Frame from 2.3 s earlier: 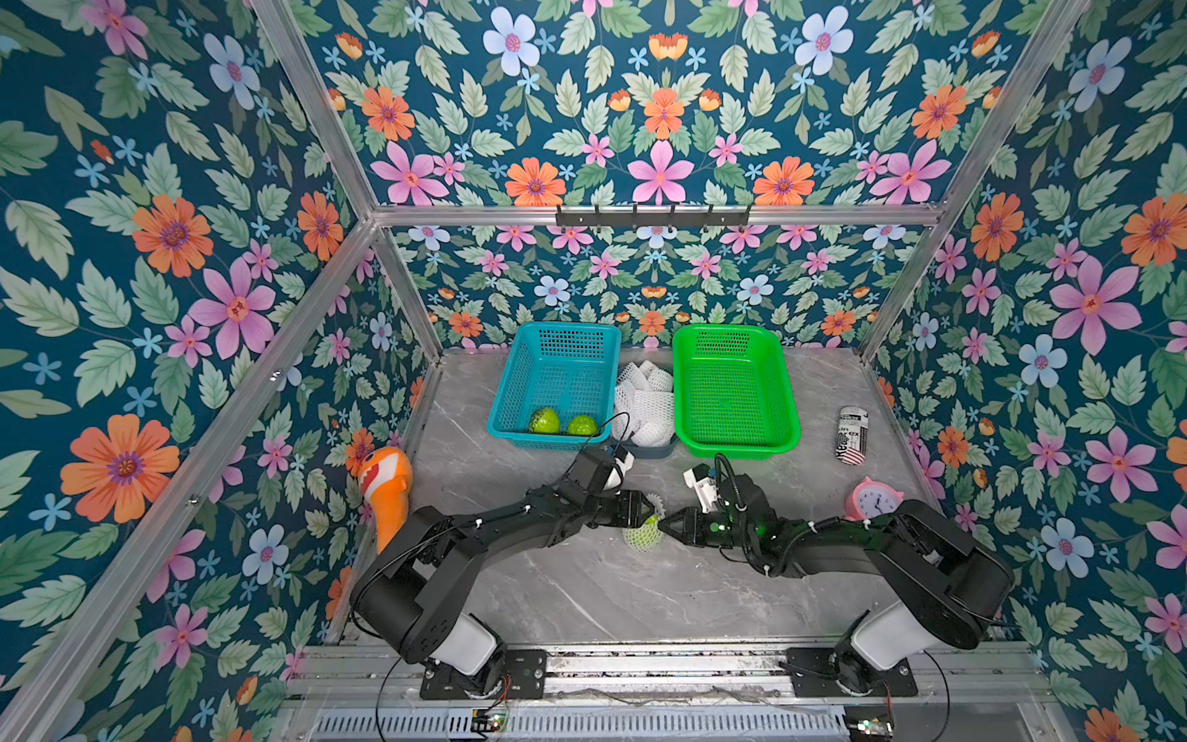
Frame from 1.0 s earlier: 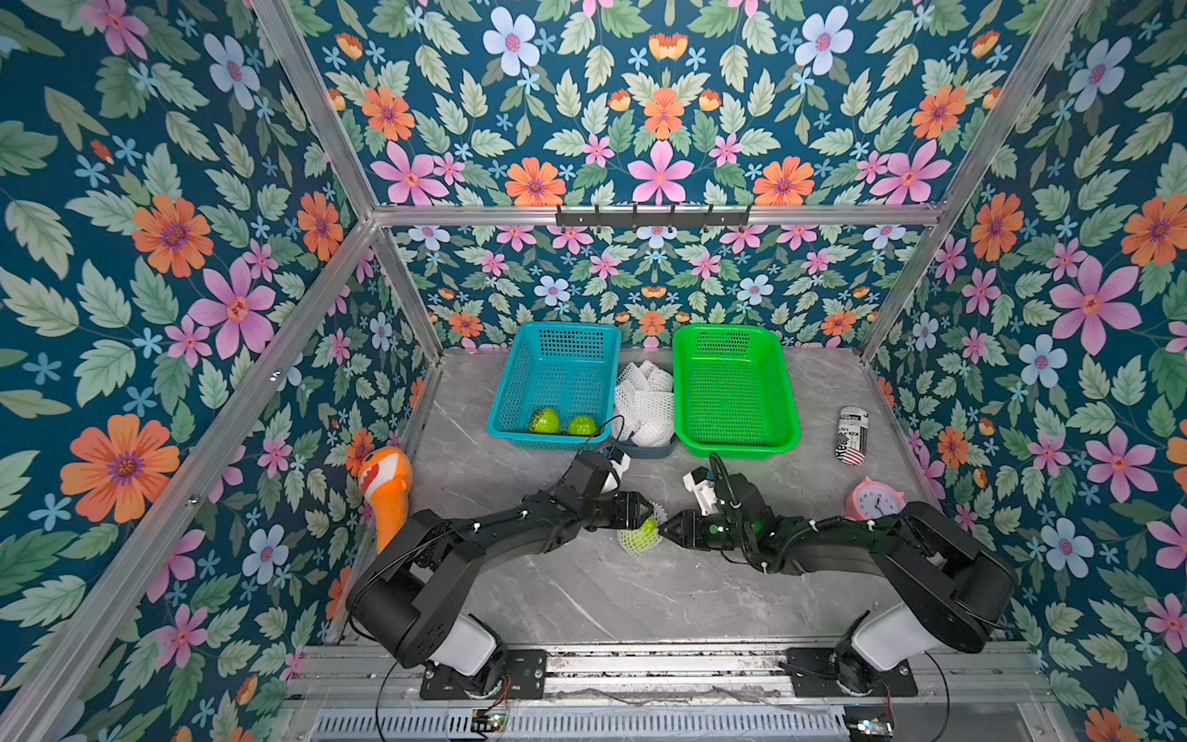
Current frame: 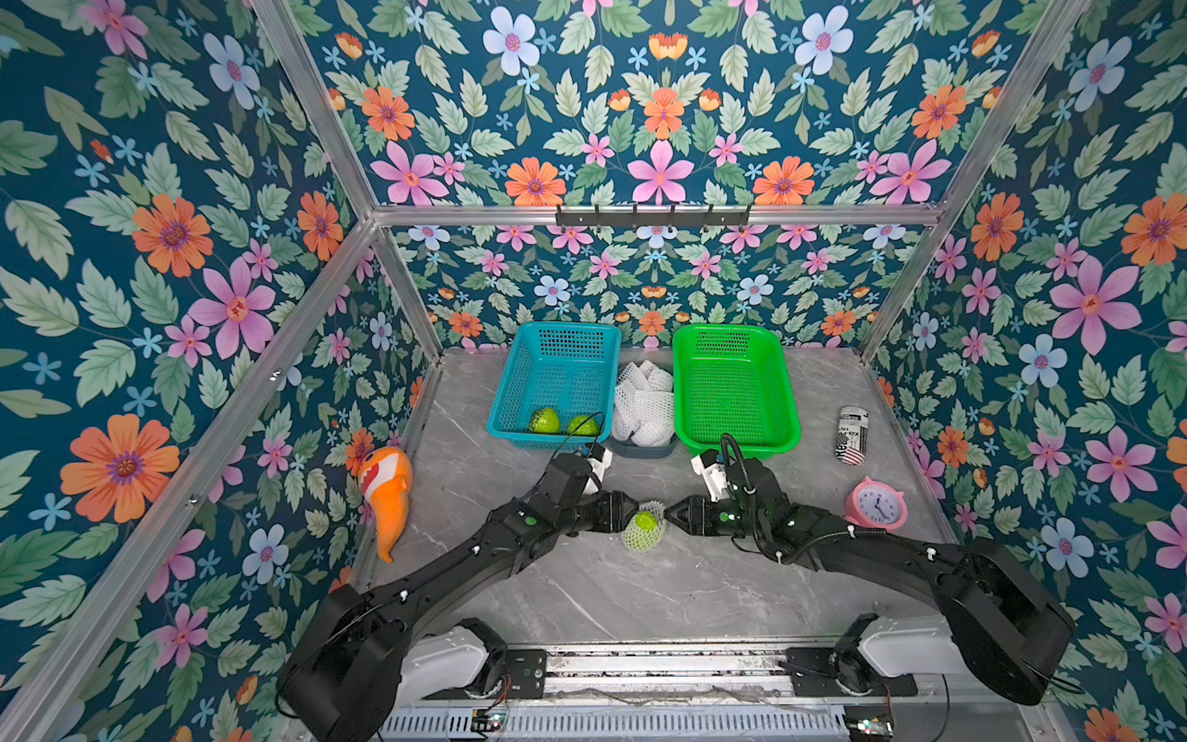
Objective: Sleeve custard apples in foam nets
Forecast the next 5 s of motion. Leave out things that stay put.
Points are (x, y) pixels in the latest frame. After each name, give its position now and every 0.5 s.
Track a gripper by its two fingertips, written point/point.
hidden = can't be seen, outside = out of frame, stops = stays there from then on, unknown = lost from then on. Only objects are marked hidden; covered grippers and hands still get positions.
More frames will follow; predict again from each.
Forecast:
green custard apple: (642, 529) (645, 524) (653, 508) (661, 501) stops
white foam net: (642, 527) (644, 527) (653, 510) (660, 504) (664, 502) stops
left gripper: (640, 505)/(636, 514) (631, 539)/(627, 550) (637, 524)/(633, 534) (639, 503)/(636, 514) (645, 497)/(641, 506) (651, 500)/(647, 507) (649, 502)/(645, 509) (649, 500)/(645, 509) (645, 490)/(639, 502) (630, 496)/(623, 513) (614, 506)/(605, 529)
right gripper: (664, 510)/(666, 518) (659, 495)/(663, 502) (667, 504)/(670, 511) (674, 504)/(676, 510) (685, 495)/(688, 501) (689, 486)/(693, 493) (682, 487)/(686, 493) (681, 485)/(684, 492) (688, 471)/(695, 483) (673, 480)/(697, 486) (653, 495)/(697, 493)

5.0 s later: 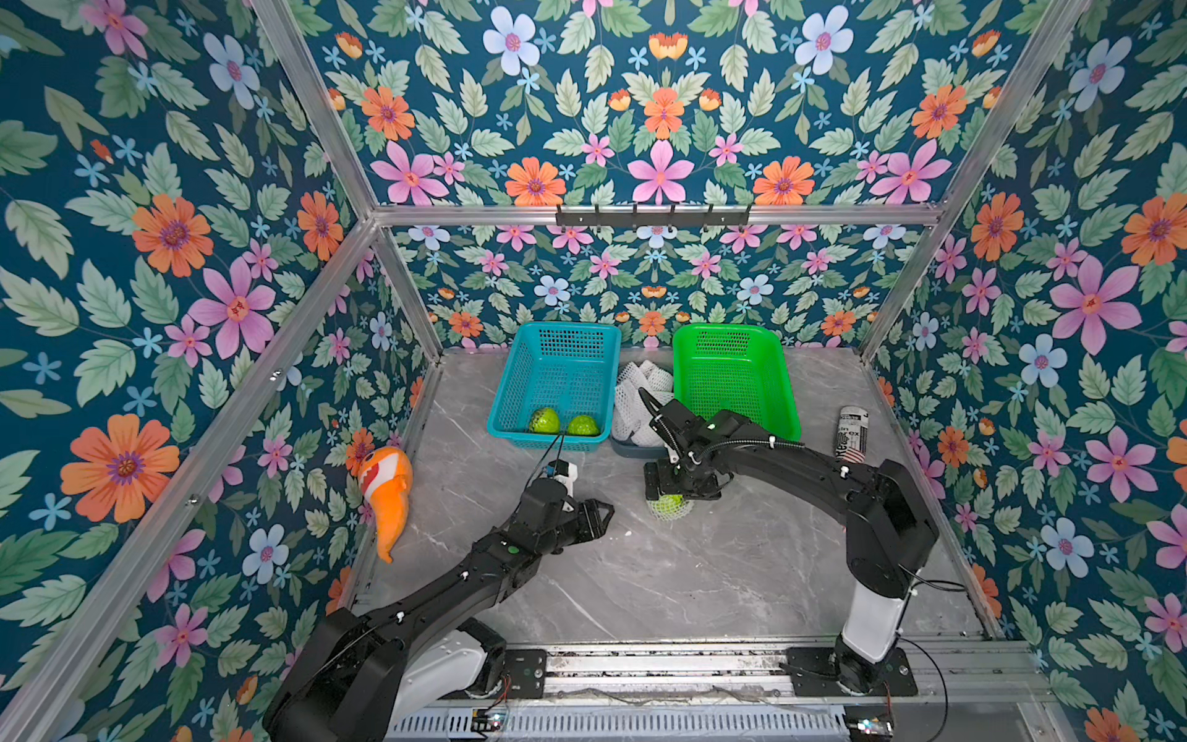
green custard apple: (670, 497) (670, 497) (668, 497) (669, 495) (671, 493) (673, 493) (675, 493) (674, 474) (674, 451) (676, 431) (687, 413)
white foam net: (670, 497) (670, 497) (668, 497) (669, 495) (671, 493) (673, 493) (675, 493) (672, 474) (669, 452) (671, 432) (682, 413)
left gripper: (614, 506)/(605, 529) (618, 510)/(608, 531) (618, 512)/(608, 532) (618, 512)/(608, 532) (619, 511)/(609, 531) (620, 510)/(610, 531) (621, 510)/(610, 531) (616, 489)/(605, 509) (611, 464)/(599, 485) stops
right gripper: (653, 495)/(697, 493) (651, 497)/(695, 495) (647, 497)/(690, 495) (646, 496)/(692, 493) (645, 494)/(694, 491) (648, 495)/(694, 492) (653, 495)/(695, 493) (656, 475)/(686, 478) (660, 453)/(676, 460) (665, 432)/(674, 441) (675, 411)/(682, 423)

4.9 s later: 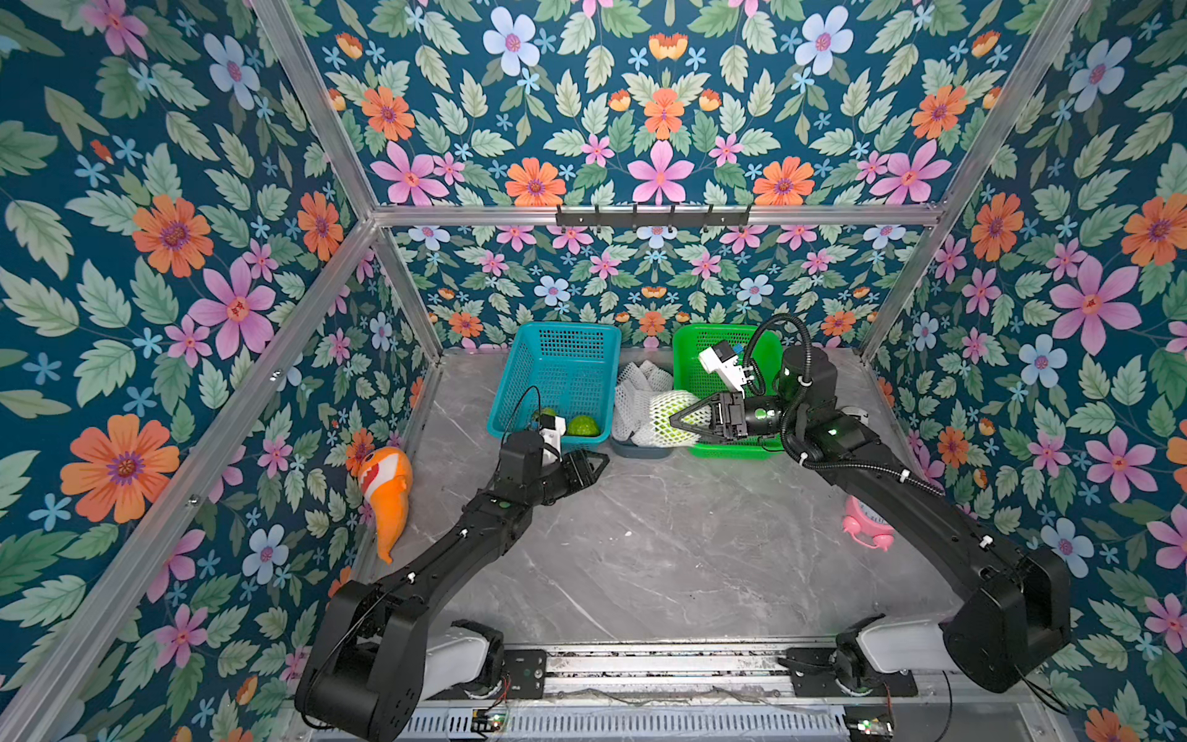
green custard apple: (681, 417) (713, 394) hidden (731, 382) (731, 382) (734, 380) hidden (735, 380) stops
white foam net: (675, 417) (711, 394) (727, 386) (730, 384) (731, 383) (734, 380) hidden (735, 380) stops
left gripper: (608, 456)/(597, 479) (610, 459)/(597, 482) (609, 463)/(597, 485) (607, 464)/(595, 486) (606, 462)/(595, 485) (606, 455)/(595, 479) (590, 403)/(589, 425) (575, 370)/(582, 391) (570, 386)/(564, 402) (570, 408)/(539, 413) (567, 415)/(536, 420)
right gripper: (670, 417)/(677, 427) (697, 386)/(700, 407) (706, 389)/(745, 397) (708, 386)/(747, 392) (705, 388)/(750, 394) (714, 377)/(755, 386) (706, 384)/(707, 408) (691, 434)/(698, 457) (697, 455)/(709, 477) stops

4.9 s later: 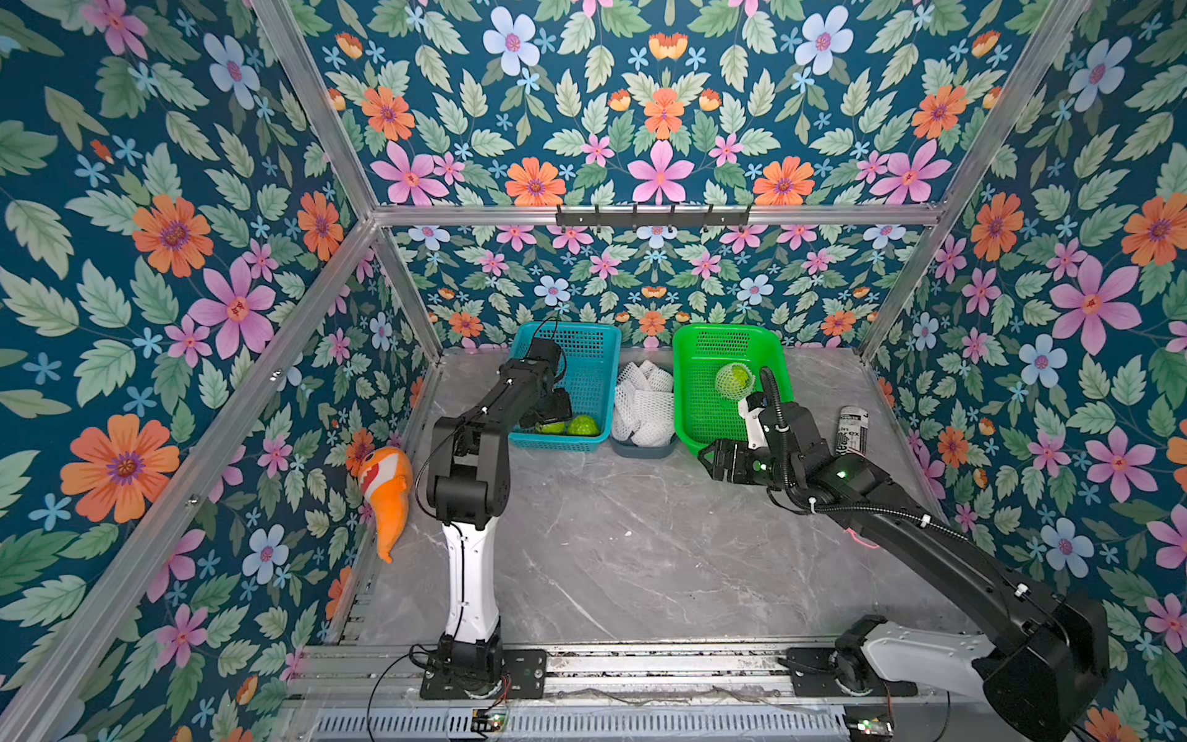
green custard apple: (551, 421) (548, 413) (546, 406) hidden hidden hidden hidden (649, 514) stops
left gripper: (568, 416)/(536, 421) (566, 410)/(534, 415) (564, 405)/(531, 409) (605, 446)/(571, 444) (656, 498)/(622, 490) (668, 517)/(633, 507) (671, 529)/(634, 518) (676, 516)/(634, 505) (623, 481)/(598, 482) (595, 484)/(573, 491) (595, 486)/(573, 495)
right gripper: (699, 453)/(712, 477) (699, 453)/(712, 477) (699, 453)/(712, 477) (703, 456)/(715, 480) (708, 459)/(719, 483) (710, 460)/(720, 484) (712, 460)/(721, 484) (715, 454)/(723, 478) (693, 433)/(701, 454) (650, 384)/(647, 406) (629, 390)/(631, 410)

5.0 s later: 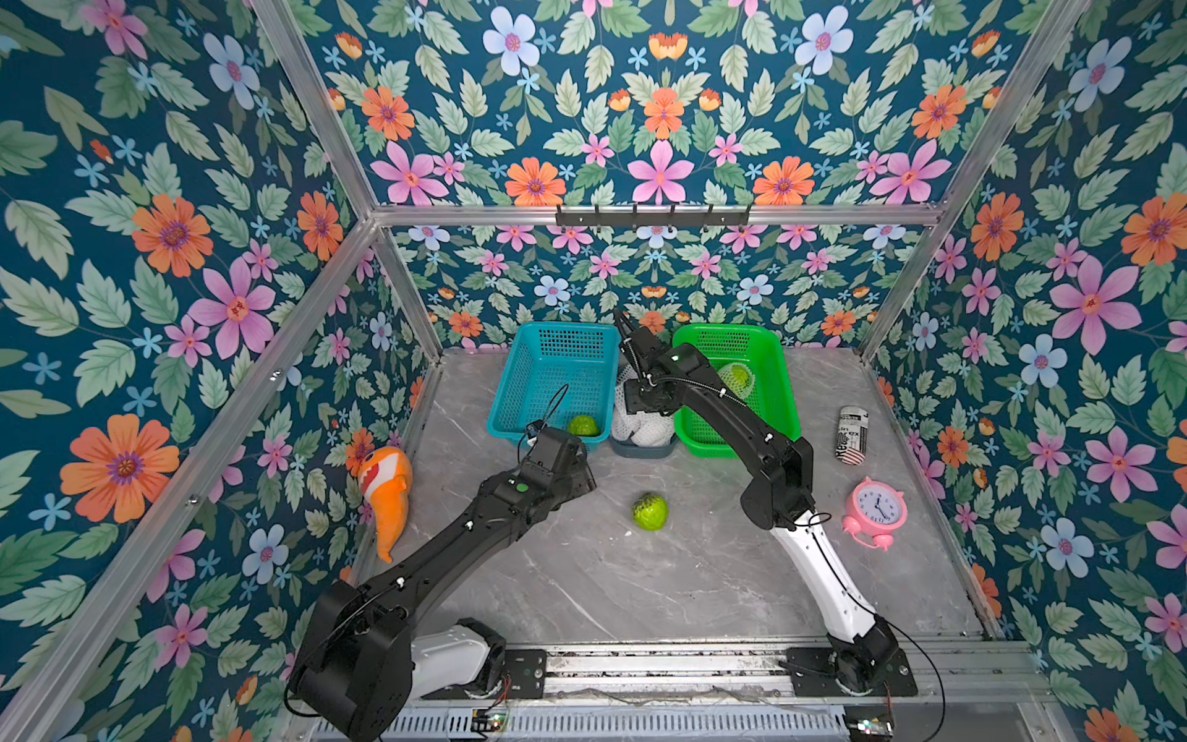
white foam net: hidden hidden hidden hidden (654, 384) (670, 376) (661, 370) (653, 371) (651, 378) (651, 382) (646, 357)
left gripper: (595, 486)/(573, 495) (594, 490)/(572, 498) (592, 490)/(571, 499) (592, 474)/(581, 485) (596, 445)/(596, 461) (616, 405)/(608, 431) (624, 390)/(619, 406) (634, 388)/(631, 397) (634, 393)/(631, 401) (631, 393)/(627, 401) (625, 372)/(623, 380)
right gripper: (629, 390)/(631, 410) (629, 395)/(632, 413) (630, 399)/(632, 414) (637, 394)/(639, 409) (651, 384)/(653, 399) (680, 375)/(684, 383) (682, 365)/(686, 373) (677, 365)/(683, 378) (681, 373)/(688, 390) (684, 377)/(692, 391) (666, 369)/(665, 384)

